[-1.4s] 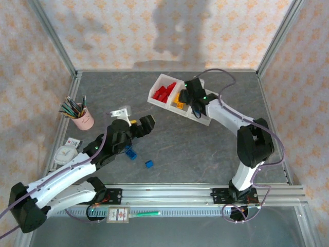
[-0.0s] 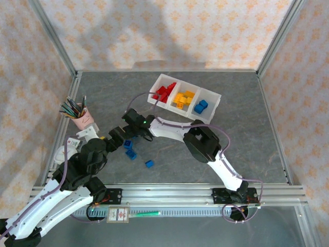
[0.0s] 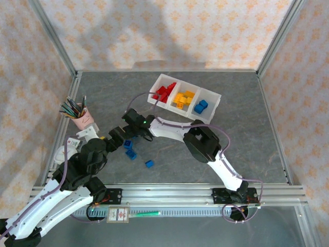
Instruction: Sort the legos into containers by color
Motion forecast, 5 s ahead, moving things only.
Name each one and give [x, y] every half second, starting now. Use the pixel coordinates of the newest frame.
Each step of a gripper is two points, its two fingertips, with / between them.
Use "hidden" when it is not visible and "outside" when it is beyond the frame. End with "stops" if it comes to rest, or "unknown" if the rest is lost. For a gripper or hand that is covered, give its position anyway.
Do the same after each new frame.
blue lego brick: [136, 135] hidden hidden hidden hidden [203, 100] stops
robot's left gripper: [104, 137]/[120, 128] [104, 137]/[120, 128] [109, 134]/[124, 126] [126, 128]/[142, 123] [133, 124]/[148, 119] [133, 124]/[149, 119] [134, 124]/[150, 119] [130, 122]/[146, 117] [117, 129]/[132, 122] [106, 137]/[121, 128] [99, 140]/[113, 131]
robot's right gripper: [127, 133]/[139, 128] [131, 132]/[137, 130] [145, 127]/[151, 125] [185, 104]/[192, 105] [204, 95]/[210, 97] [201, 93]/[209, 95] [200, 92]/[210, 95] [189, 87]/[200, 90] [156, 112]/[169, 112] [131, 136]/[145, 132] [121, 140]/[136, 137]

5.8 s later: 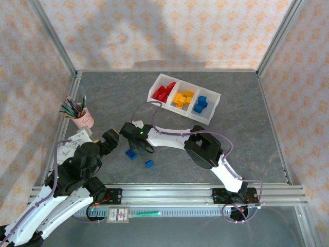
robot's left gripper: [99, 140]/[113, 131] [100, 139]/[114, 130] [105, 137]/[119, 128] [125, 129]/[141, 123] [134, 126]/[149, 121] [133, 125]/[149, 121] [133, 125]/[148, 120] [123, 127]/[138, 121] [103, 137]/[118, 127] [98, 142]/[113, 131] [98, 142]/[112, 131]
robot's right gripper: [135, 143]/[146, 140] [137, 141]/[143, 138] [145, 134]/[150, 132] [184, 108]/[189, 109] [202, 100]/[207, 102] [199, 98]/[205, 100] [199, 94]/[206, 96] [169, 104]/[179, 104] [139, 140]/[150, 134] [127, 155]/[137, 148] [129, 154]/[136, 149]

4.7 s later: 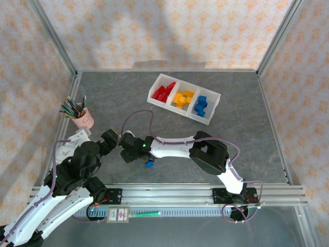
robot's left gripper: [98, 142]/[112, 131] [98, 141]/[112, 131] [103, 138]/[119, 128] [121, 128]/[137, 122] [132, 125]/[148, 120] [133, 124]/[148, 119] [129, 124]/[144, 118] [114, 133]/[129, 126] [108, 138]/[122, 129] [107, 139]/[122, 130] [120, 131]/[136, 123]
robot's right gripper: [126, 155]/[136, 148] [130, 154]/[136, 149] [135, 146]/[139, 143] [174, 118]/[179, 118] [201, 104]/[206, 105] [199, 103]/[207, 105] [187, 103]/[197, 104] [152, 143]/[165, 138] [143, 163]/[154, 156] [148, 161]/[152, 159] [191, 105]/[196, 106]

